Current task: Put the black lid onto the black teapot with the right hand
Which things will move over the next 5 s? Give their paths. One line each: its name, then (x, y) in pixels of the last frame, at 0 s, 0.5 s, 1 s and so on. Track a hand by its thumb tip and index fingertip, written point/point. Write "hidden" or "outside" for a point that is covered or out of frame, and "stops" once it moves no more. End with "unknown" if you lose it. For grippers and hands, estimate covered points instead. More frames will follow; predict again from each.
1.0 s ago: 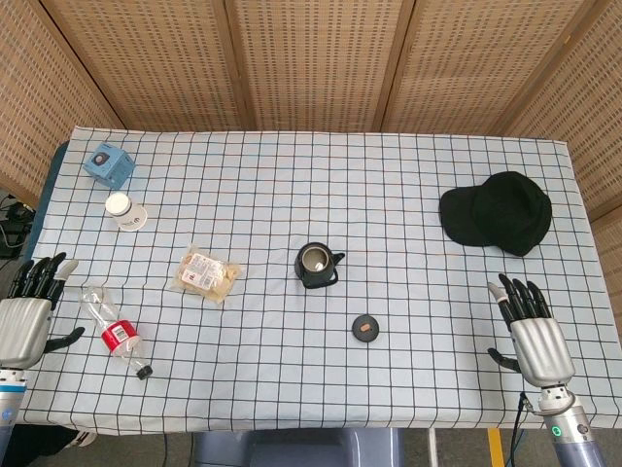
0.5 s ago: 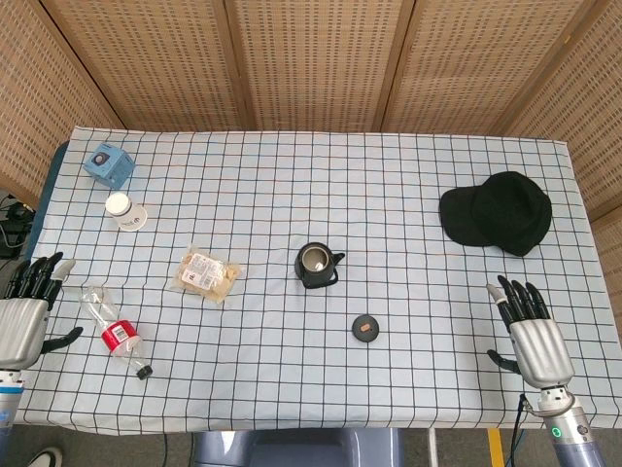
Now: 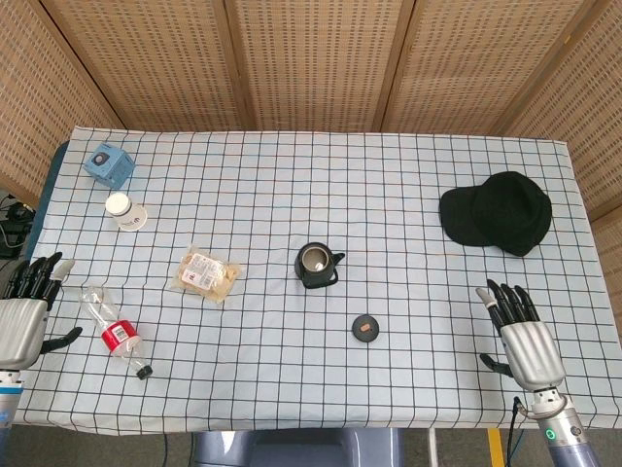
black teapot lid: (365, 328) (365, 328) (365, 328) (365, 328) (365, 328) (365, 328) (362, 324) (355, 306) (338, 277) (320, 263) (311, 256)
right robot hand: (481, 355)/(477, 289) (430, 353)/(413, 305) (387, 348)/(374, 305) (371, 344)/(358, 305) (371, 345)/(360, 306) (369, 342)/(360, 308) (366, 339)/(357, 305) (358, 321)/(350, 286) (342, 292)/(333, 257) (325, 277)/(313, 242) (317, 269)/(304, 235)

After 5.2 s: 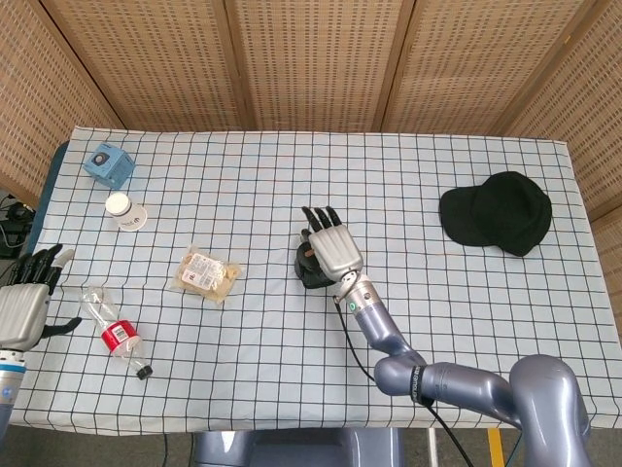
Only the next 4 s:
left robot hand: (81, 319)/(73, 251) (81, 320)/(73, 252) (81, 321)/(74, 253) (83, 322)/(77, 254) (85, 324)/(80, 255) (87, 325)/(83, 257) (88, 325)/(85, 257) (87, 325)/(83, 256) (84, 323)/(78, 255)
right robot hand: (316, 269)/(303, 234) (316, 271)/(303, 238) (317, 273)/(301, 234) (320, 276)/(304, 236) (324, 281)/(309, 245) (327, 290)/(312, 256) (322, 292)/(307, 262) (325, 292)/(307, 259) (345, 297)/(324, 249)

